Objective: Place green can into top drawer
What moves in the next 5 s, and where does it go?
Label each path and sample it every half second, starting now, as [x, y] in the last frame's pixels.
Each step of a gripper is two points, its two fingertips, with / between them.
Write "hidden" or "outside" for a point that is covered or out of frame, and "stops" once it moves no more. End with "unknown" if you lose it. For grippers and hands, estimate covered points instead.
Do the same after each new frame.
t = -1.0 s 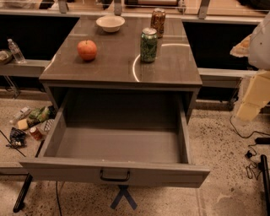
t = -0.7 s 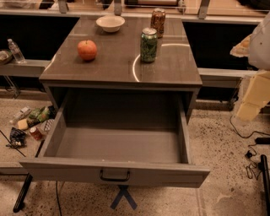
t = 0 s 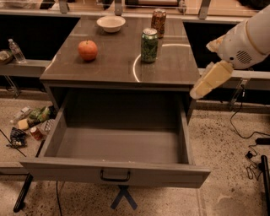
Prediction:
green can: [148, 45] [148, 45] [148, 45] [148, 45] [148, 45] [148, 45] [148, 45] [148, 46] [153, 49] [158, 64] [151, 94]
robot gripper: [193, 95]/[208, 46] [183, 83]/[204, 41] [179, 79]/[202, 39] [168, 70]/[194, 36] [155, 57]/[181, 32] [143, 49]/[168, 30] [133, 44]/[155, 28] [138, 44]/[149, 33] [144, 46]/[152, 36] [149, 63]/[157, 50] [142, 93]/[149, 79]

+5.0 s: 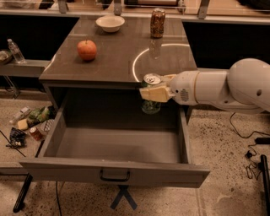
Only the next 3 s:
green can: [151, 94] [149, 98] [143, 112] [136, 122] [129, 130] [126, 134] [124, 138]
robot gripper: [142, 93]/[149, 79] [140, 97]/[147, 84] [135, 111]/[141, 100] [128, 122]/[134, 110] [121, 131]/[128, 119] [119, 136]/[131, 118] [120, 141]/[146, 110]

